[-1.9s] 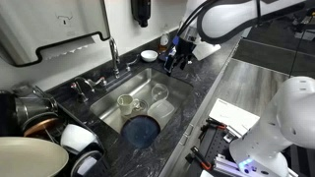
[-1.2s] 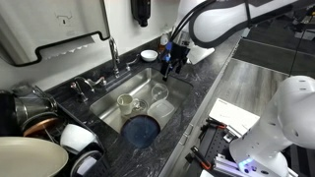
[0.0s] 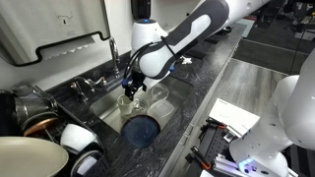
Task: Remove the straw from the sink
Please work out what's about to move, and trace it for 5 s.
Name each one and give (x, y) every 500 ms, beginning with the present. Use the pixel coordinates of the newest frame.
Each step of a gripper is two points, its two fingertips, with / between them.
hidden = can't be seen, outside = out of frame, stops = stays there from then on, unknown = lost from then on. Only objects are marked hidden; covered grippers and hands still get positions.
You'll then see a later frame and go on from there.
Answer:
gripper: (143, 90)/(132, 99) (136, 96)/(126, 105) (132, 100)/(121, 110) (132, 100)/(122, 109) (135, 106)/(123, 115) (135, 111)/(124, 121) (136, 113)/(126, 123) (135, 116)/(125, 125) (137, 118)/(127, 127) (134, 122)/(130, 126) (132, 123)/(130, 124)

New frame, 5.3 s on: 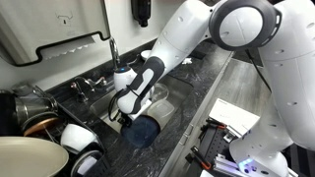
clear plastic straw: hidden (136, 126) (137, 123) (137, 117) (145, 112) (154, 106) (161, 100) (162, 99) (163, 95) (171, 88) (183, 80)
gripper: (130, 125)/(129, 126) (128, 123)/(127, 124) (128, 116)/(127, 117) (128, 110)/(127, 111) (135, 105)/(133, 106) (150, 100)/(149, 101) (158, 90)/(157, 90) (158, 90)/(156, 91) (161, 87)/(160, 87) (171, 82)/(169, 82) (186, 77)/(184, 77)

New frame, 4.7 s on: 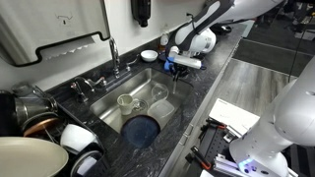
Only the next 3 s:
clear plastic straw: (175, 86) (187, 77) (189, 74) stops
gripper: (176, 81)/(174, 80) (189, 76)/(188, 75) (193, 73)/(191, 72) (191, 73)/(190, 72) (191, 74)/(189, 72) (194, 74)/(186, 69) (199, 69)/(187, 65)

